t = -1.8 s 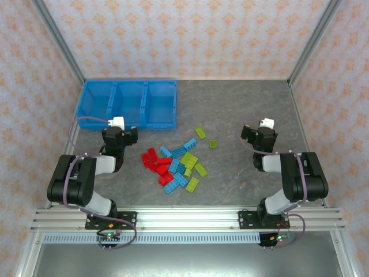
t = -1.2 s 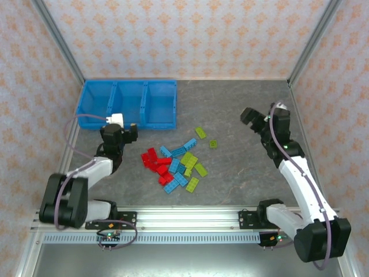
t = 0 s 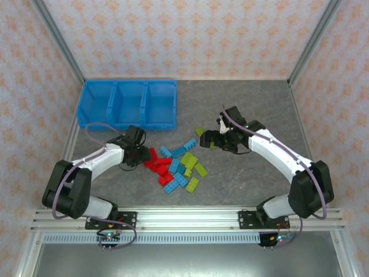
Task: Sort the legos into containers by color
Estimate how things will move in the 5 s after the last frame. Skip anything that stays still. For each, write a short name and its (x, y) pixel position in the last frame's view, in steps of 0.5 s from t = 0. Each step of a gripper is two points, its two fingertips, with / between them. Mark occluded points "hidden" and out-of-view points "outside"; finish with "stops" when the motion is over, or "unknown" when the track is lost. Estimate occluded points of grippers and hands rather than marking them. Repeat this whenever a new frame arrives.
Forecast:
red lego brick: (146, 160) (145, 160) (129, 138) (107, 109) hidden hidden hidden hidden hidden (96, 113) (96, 113)
small green lego brick: (213, 144) (213, 144) (213, 144) (213, 144) (213, 144) (213, 144) (212, 144) (197, 136) (177, 124) (161, 114) (157, 111)
robot's left gripper: (139, 161)/(147, 157) (141, 160)/(148, 157) (131, 137)/(134, 136) (94, 93)/(97, 90) (91, 98)/(96, 92) (111, 95)/(120, 90) (108, 126)/(130, 124) (108, 129)/(132, 129) (108, 129)/(131, 130) (108, 129)/(131, 131) (131, 141)/(147, 136)
robot's right gripper: (203, 144)/(221, 147) (203, 144)/(221, 148) (204, 144)/(222, 148) (207, 141)/(226, 145) (211, 143)/(231, 148) (208, 141)/(226, 145) (210, 142)/(218, 143) (191, 119)/(196, 119) (161, 105)/(167, 104) (161, 105)/(170, 102) (194, 120)/(214, 115)

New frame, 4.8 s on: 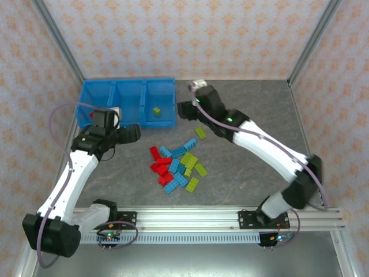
blue lego brick: (165, 152) hidden hidden hidden hidden hidden (131, 110) stops
robot's left gripper: (114, 133)/(136, 130) (159, 153)/(170, 149) (161, 153)/(169, 150) (166, 152)/(168, 151) (137, 112)/(140, 110) (126, 97)/(130, 95) (119, 98)/(126, 95) (144, 130)/(153, 135) (136, 128)/(155, 139) (125, 127)/(147, 138) (122, 126)/(145, 136)
robot's right gripper: (181, 105)/(196, 101) (201, 140)/(222, 136) (203, 138)/(224, 135) (202, 141)/(223, 137) (199, 137)/(219, 134) (205, 141)/(226, 139) (203, 137)/(225, 136) (194, 126)/(211, 125) (198, 133)/(205, 133) (186, 102)/(192, 102) (157, 101)/(164, 99)

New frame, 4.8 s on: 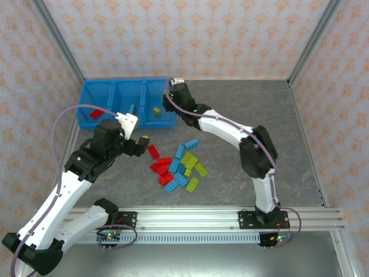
red lego brick: (153, 152) (153, 152) (153, 152) (153, 152) hidden hidden hidden (99, 100) stops
robot's left gripper: (122, 127)/(145, 137) (124, 127)/(146, 137) (131, 136)/(150, 134) (145, 159)/(159, 152) (149, 155)/(154, 153) (99, 95)/(103, 91) (100, 101)/(105, 97) (88, 93)/(96, 87) (136, 111)/(148, 112) (141, 120)/(155, 129) (136, 117)/(155, 130)
robot's right gripper: (166, 97)/(170, 97) (156, 102)/(165, 101) (183, 106)/(197, 102) (204, 130)/(220, 126) (198, 136)/(213, 132) (190, 144)/(204, 141) (195, 144)/(210, 141) (191, 144)/(206, 143) (187, 137)/(203, 137) (184, 137)/(201, 139) (189, 142)/(199, 147)

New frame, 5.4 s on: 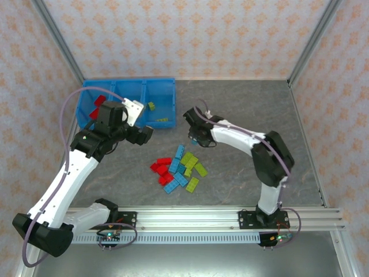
blue lego brick: hidden (131, 110) (131, 110) hidden hidden (122, 111) stops
blue lego brick: (195, 140) (155, 97) hidden (134, 110) stops
red lego brick: (164, 161) (164, 161) (164, 161) (164, 161) (164, 161) (164, 161) (164, 161) (164, 161) hidden hidden (104, 100)
robot's left gripper: (128, 117)/(149, 128) (109, 113)/(134, 120) (106, 113)/(132, 119) (109, 113)/(134, 119) (115, 112)/(140, 118) (146, 156)/(167, 154) (155, 159)/(171, 157) (158, 160)/(170, 158) (153, 150)/(165, 148) (95, 99)/(105, 90) (88, 97)/(100, 86)
robot's right gripper: (195, 135)/(199, 137) (152, 100)/(155, 100) (134, 97)/(138, 95) (134, 98)/(143, 95) (177, 114)/(192, 107) (198, 138)/(216, 132) (195, 140)/(214, 135) (195, 138)/(214, 134) (196, 137)/(215, 132) (195, 136)/(214, 133) (199, 137)/(218, 134)

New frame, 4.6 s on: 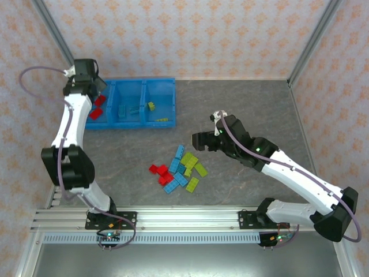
green lego brick: (201, 170) (201, 170) (201, 170) hidden hidden (212, 155) (212, 155) hidden hidden (185, 110) (159, 113)
robot's left gripper: (87, 93)/(97, 84) (88, 96)/(100, 85) (133, 102)/(151, 103) (150, 129)/(164, 146) (133, 123)/(152, 139) (121, 118)/(143, 130) (147, 128)/(163, 145) (148, 128)/(162, 145) (144, 127)/(160, 144) (117, 118)/(141, 130) (115, 119)/(138, 129)
robot's right gripper: (195, 137)/(215, 133) (199, 138)/(218, 135) (198, 155)/(215, 153) (199, 173)/(210, 170) (197, 153)/(201, 152) (182, 121)/(190, 120) (204, 146)/(223, 147) (207, 155)/(216, 156) (209, 150)/(215, 151) (178, 109)/(183, 109) (149, 99)/(158, 97)

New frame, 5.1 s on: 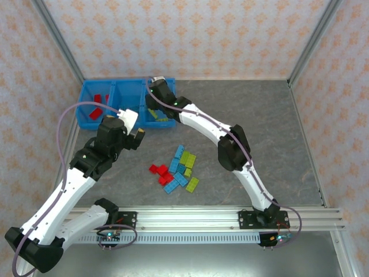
green lego brick: (153, 113) (157, 112) (160, 111) stops
small red lego brick: (153, 169) (153, 169) (153, 169) (153, 169) hidden hidden hidden (103, 109) hidden (97, 109) (97, 109)
robot's left gripper: (114, 119)/(138, 129) (107, 118)/(132, 125) (128, 158)/(143, 149) (147, 170)/(159, 160) (153, 169)/(157, 165) (135, 130)/(139, 126) (101, 105)/(104, 101) (92, 103)/(101, 94) (122, 112)/(137, 110) (116, 127)/(132, 131) (115, 126)/(133, 132)
robot's right gripper: (149, 99)/(158, 97) (170, 109)/(185, 104) (195, 142)/(214, 135) (191, 145)/(210, 139) (194, 143)/(214, 138) (195, 141)/(215, 137) (197, 141)/(217, 138) (201, 141)/(221, 139) (190, 151)/(208, 152) (175, 145)/(189, 145) (182, 149)/(185, 149)

